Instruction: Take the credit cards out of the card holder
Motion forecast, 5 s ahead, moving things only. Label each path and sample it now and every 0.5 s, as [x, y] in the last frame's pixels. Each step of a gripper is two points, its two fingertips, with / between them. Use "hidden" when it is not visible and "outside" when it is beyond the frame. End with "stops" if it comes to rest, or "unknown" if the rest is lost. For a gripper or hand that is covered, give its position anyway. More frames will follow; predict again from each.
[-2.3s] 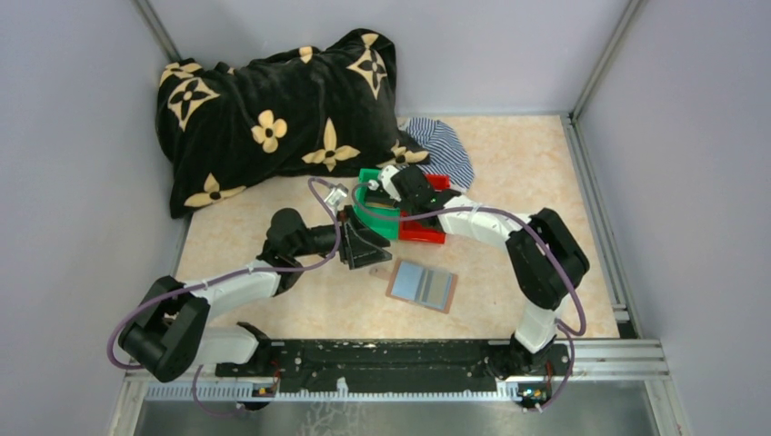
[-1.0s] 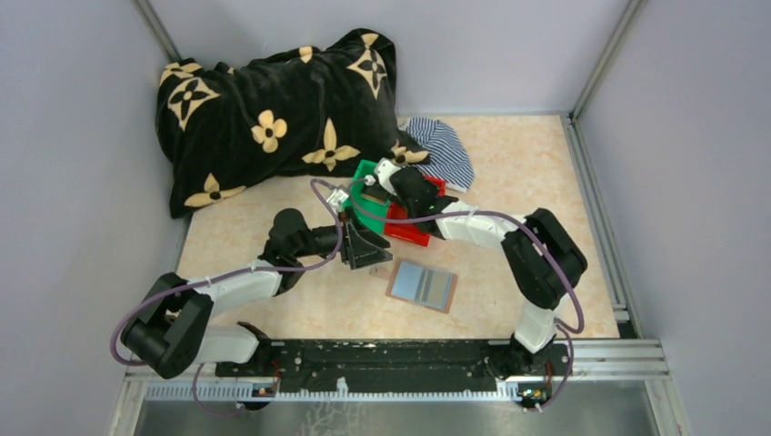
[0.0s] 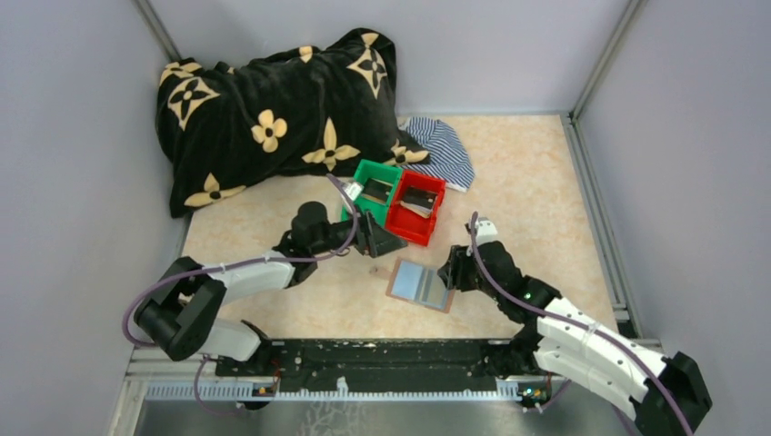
robot's left gripper: [396, 237]/[407, 243] [411, 275]/[426, 282] [407, 280]/[422, 287] stops
robot's right gripper: [439, 271]/[452, 269] [436, 289]/[449, 288] [437, 301]/[448, 301] [432, 293]/[443, 293] [432, 296]/[443, 295] [429, 297]/[440, 296] [426, 295]/[437, 294] [421, 291]/[433, 289] [421, 292]/[433, 291] [421, 294]/[433, 293] [416, 291]/[427, 290]

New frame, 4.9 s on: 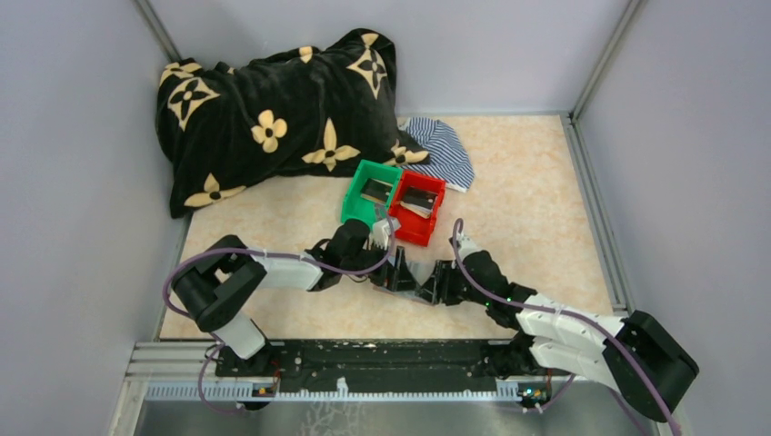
gold credit card with black stripe: [422, 283] [419, 281] [415, 279] [411, 277] stops
robot's left gripper: [403, 279]/[419, 287] [402, 279]/[419, 287] [394, 265]/[411, 275] [402, 236]/[421, 249] [409, 238]/[431, 246] [411, 245]/[434, 251] [376, 262]/[396, 263] [396, 269]/[410, 272] stops
robot's right gripper: [416, 292]/[428, 291] [413, 289]/[423, 288] [407, 287]/[417, 286] [402, 285]/[411, 284] [400, 286]/[409, 284] [400, 286]/[408, 285] [407, 281]/[416, 279] [411, 287]/[420, 286] [414, 287]/[416, 286] stops

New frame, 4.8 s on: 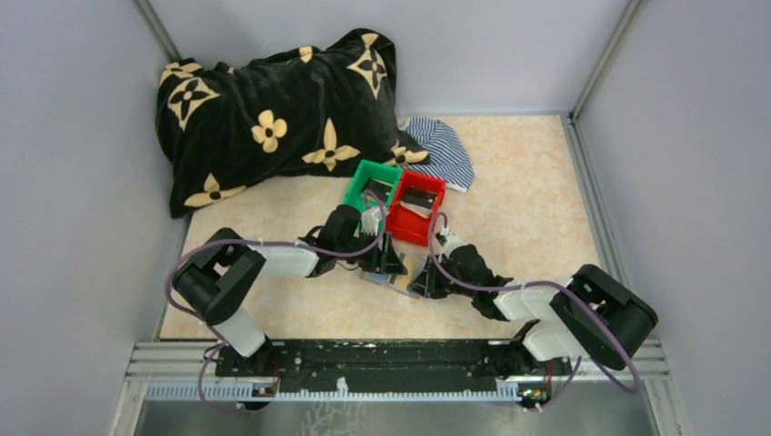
gold credit card with black stripe: [405, 275] [408, 271] [407, 278] [406, 289] stops
robot's left gripper: [397, 270]/[408, 272] [404, 268]/[404, 268] [402, 275]/[402, 275] [399, 285]/[399, 285] [402, 285]/[402, 285] [401, 285]/[401, 285] [399, 284]/[399, 284] [397, 280]/[397, 280] stops

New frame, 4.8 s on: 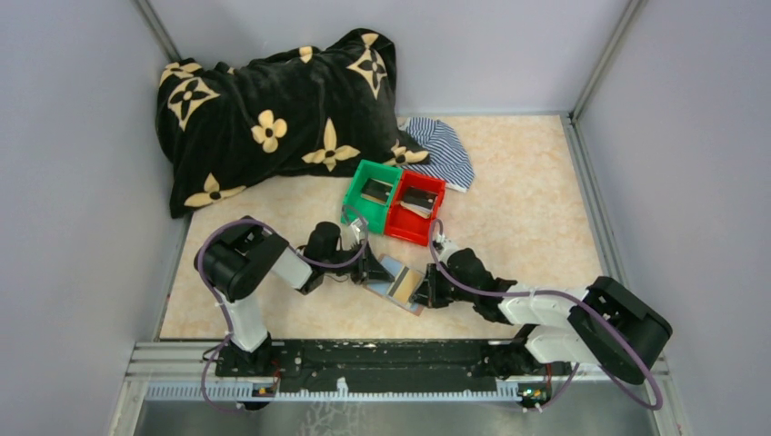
gold credit card with black stripe: [406, 285] [404, 284] [404, 284] [404, 284] [405, 285] [401, 282] [393, 277] [383, 270] [380, 265] [377, 260] [378, 253]
robot's left gripper: [394, 278]/[394, 278] [390, 274]/[390, 274] [389, 275]/[390, 274] [389, 278]/[390, 278] [394, 281]/[394, 281] [390, 278]/[390, 278] [380, 267]/[380, 267] [371, 267]/[371, 267] [368, 265]/[368, 265] [366, 255]/[366, 255] [366, 248]/[366, 248]
robot's right gripper: [410, 298]/[410, 298] [410, 298]/[410, 298] [410, 298]/[410, 298] [410, 298]/[410, 298] [410, 298]/[410, 298] [410, 298]/[410, 298] [409, 298]/[409, 298] [408, 297]/[408, 297] [409, 298]/[409, 298] [410, 296]/[410, 296] [400, 270]/[406, 269]

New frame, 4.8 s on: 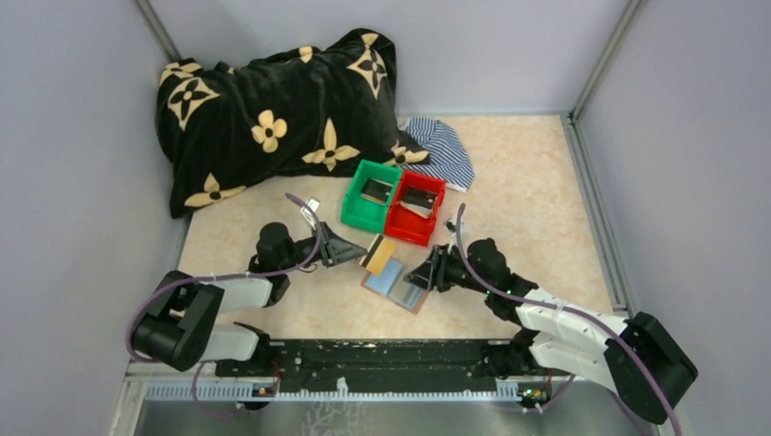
gold credit card with black stripe: [378, 254] [378, 250] [378, 250] [377, 252] [378, 252] [379, 252] [392, 232] [405, 212] hidden hidden hidden
robot's right gripper: [404, 276]/[411, 274] [392, 263]/[398, 261] [384, 253]/[390, 251] [384, 253]/[389, 251] [382, 253]/[386, 251] [382, 255]/[384, 254] [382, 253]/[382, 253] [406, 216]/[406, 216] [422, 197]/[422, 197] stops

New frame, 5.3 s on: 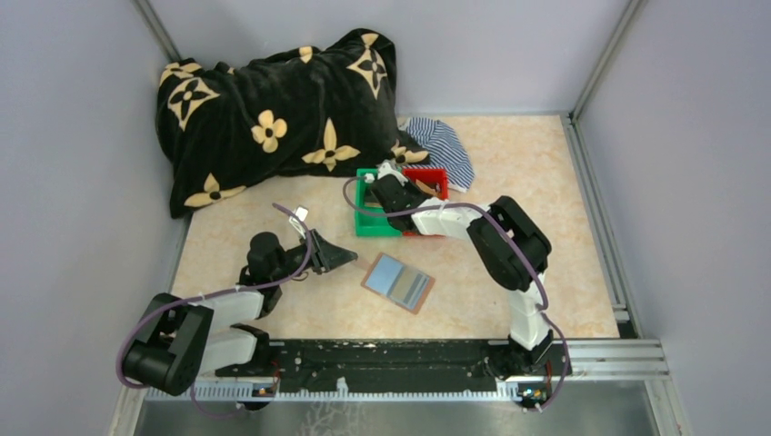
robot's right gripper: [429, 196]/[429, 196] [425, 196]/[430, 191] [420, 193]/[429, 186] [422, 205]/[422, 205] [430, 217]/[430, 217] [427, 204]/[427, 204] [427, 200]/[427, 200] [430, 195]/[436, 193] [417, 274]/[422, 271] [408, 304]/[408, 304] [406, 319]/[406, 319]

